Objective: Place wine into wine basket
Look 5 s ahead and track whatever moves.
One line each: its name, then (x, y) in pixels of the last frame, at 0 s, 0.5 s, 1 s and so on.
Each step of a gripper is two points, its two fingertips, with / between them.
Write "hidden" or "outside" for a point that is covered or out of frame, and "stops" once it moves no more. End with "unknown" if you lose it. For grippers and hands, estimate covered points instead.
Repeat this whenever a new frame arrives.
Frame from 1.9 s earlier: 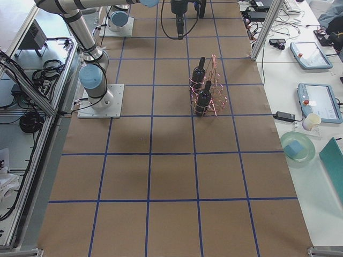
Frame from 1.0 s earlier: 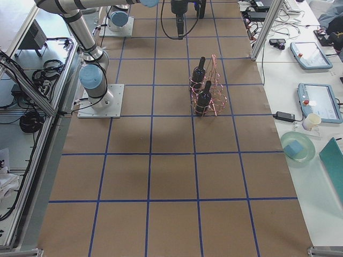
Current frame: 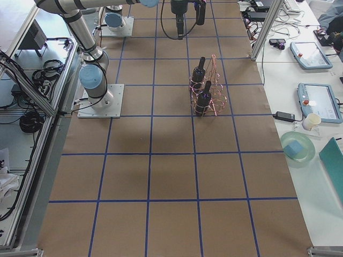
dark wine bottle: (200, 11) (193, 27) (185, 35) (180, 40) (176, 41) (175, 41) stops
robot's left gripper: outside/(200, 2) (192, 13)/(193, 15) (182, 24)/(183, 26) (177, 27)/(178, 30) (175, 28)/(176, 31) (174, 28)/(175, 31) (174, 29)/(174, 32) (176, 18)/(178, 25) outside/(189, 2) outside outside
robot's right gripper: (180, 30)/(181, 40) (180, 30)/(181, 40) (180, 30)/(181, 40) (180, 30)/(181, 40) (180, 30)/(181, 40) (180, 30)/(181, 40) (180, 30)/(181, 40) (180, 29)/(180, 40) (179, 25)/(179, 35) (176, 14)/(177, 23) (172, 14)/(172, 22)

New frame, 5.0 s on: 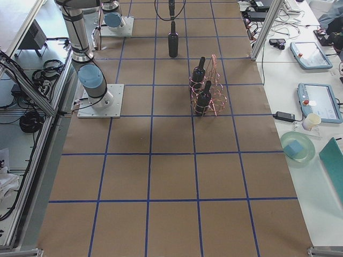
dark wine bottle: (173, 42) (173, 42) (173, 42) (173, 42) (173, 42) (173, 42) (175, 41) (176, 40) (179, 45) (184, 55) (192, 65)
robot's right gripper: (172, 14)/(172, 22) (171, 22)/(171, 29) (173, 26)/(174, 33) (175, 27)/(175, 34) (174, 28)/(175, 35) (174, 29)/(175, 34) (174, 31)/(175, 33) (176, 29)/(176, 32) (182, 30)/(183, 33) (185, 39)/(185, 42) (192, 49)/(193, 53)

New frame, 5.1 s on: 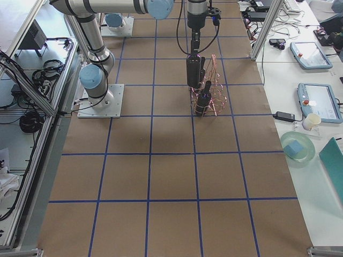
dark wine bottle: (194, 67) (200, 70) (202, 72) (203, 74) (203, 76) (203, 79) (202, 81) (201, 84) (201, 85) stops
robot's right gripper: (195, 51)/(195, 55) (203, 55)/(203, 59) (206, 57)/(206, 62) (206, 60)/(206, 64) (207, 63)/(207, 67) (207, 67)/(208, 71) (206, 69)/(207, 74) (205, 72)/(206, 76) (205, 73)/(206, 77) (206, 72)/(206, 78) (207, 56)/(209, 68)

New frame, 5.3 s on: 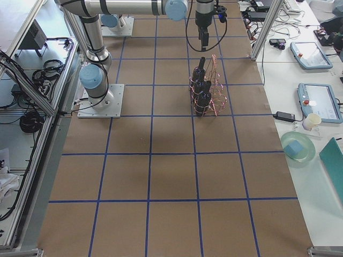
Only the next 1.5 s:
robot's right gripper: (199, 38)/(202, 49) (190, 28)/(192, 38) (190, 31)/(191, 41) (189, 33)/(190, 43)

